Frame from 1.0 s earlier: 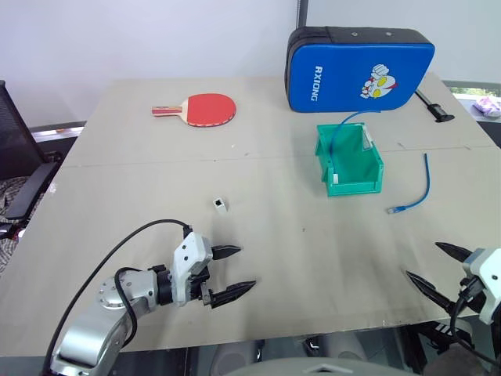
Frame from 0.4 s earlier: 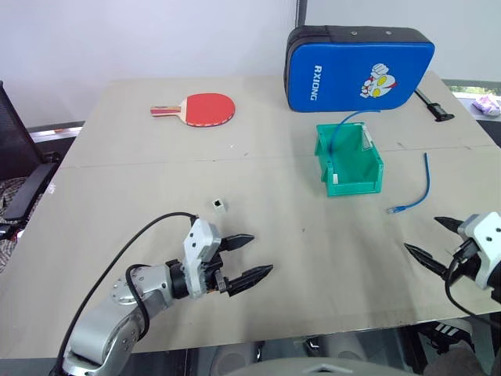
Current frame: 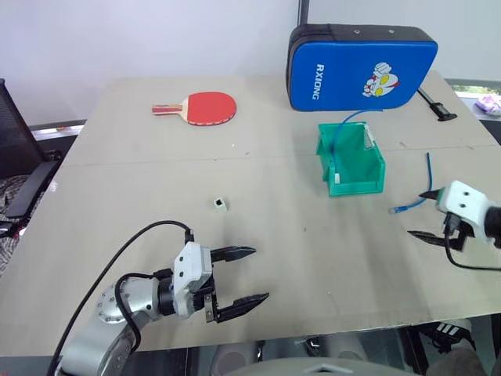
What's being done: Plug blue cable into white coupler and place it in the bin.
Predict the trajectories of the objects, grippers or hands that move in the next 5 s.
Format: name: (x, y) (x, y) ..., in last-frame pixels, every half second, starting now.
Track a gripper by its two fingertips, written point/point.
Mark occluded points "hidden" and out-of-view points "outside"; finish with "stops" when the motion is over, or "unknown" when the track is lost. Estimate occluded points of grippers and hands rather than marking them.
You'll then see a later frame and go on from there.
blue network cable: (422, 191) (422, 191) (407, 203) (375, 214) (344, 225) (344, 225) (355, 229) (351, 220) (355, 218) (359, 216) (357, 213)
left gripper: (257, 251)/(269, 294) (270, 254)/(287, 300) (264, 248)/(283, 291) (273, 231)/(287, 269) (282, 213)/(291, 248) (294, 219)/(298, 240) (308, 242)/(309, 246) (299, 227)/(302, 236) (289, 220)/(295, 235) (279, 213)/(287, 234) (245, 203)/(253, 218)
right gripper: (419, 195)/(407, 231) (402, 189)/(400, 220) (373, 217)/(373, 222) (362, 219)/(356, 243) (351, 222)/(339, 263) (378, 239)/(358, 283) (360, 243)/(336, 273) (343, 234)/(324, 254) (333, 226)/(321, 238) (323, 218)/(319, 222) (324, 214)/(320, 219)

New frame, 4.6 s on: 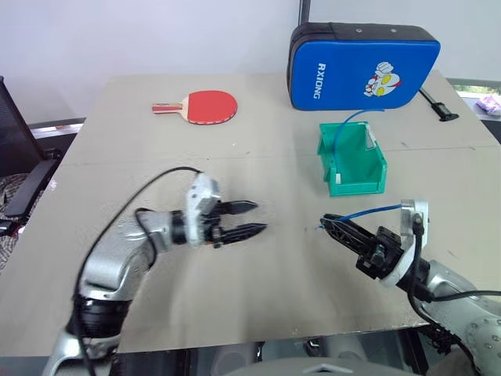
blue network cable: (359, 214) (357, 213) (354, 207) (341, 179) (331, 172) (323, 172) (308, 173) (305, 178) (301, 181) (327, 168) (355, 151)
white coupler: hidden hidden (235, 206) (284, 223) (294, 226) (294, 226) (291, 228) (290, 230) (288, 233) (310, 217) (337, 197)
left gripper: (258, 205)/(268, 226) (241, 202)/(249, 216) (238, 203)/(243, 211) (287, 219)/(290, 230) (296, 222)/(299, 235) (296, 222)/(298, 234) (294, 223)/(296, 235) (291, 226)/(294, 237) (297, 219)/(305, 248) (284, 212)/(294, 246) (267, 209)/(281, 240)
right gripper: (324, 215)/(319, 219) (325, 214)/(320, 219) (321, 212)/(317, 218) (301, 207)/(299, 215) (294, 209)/(293, 217) (292, 214)/(291, 222) (287, 216)/(287, 224) (284, 219)/(285, 226) (284, 224)/(282, 229) (319, 201)/(310, 210) (362, 173)/(346, 186)

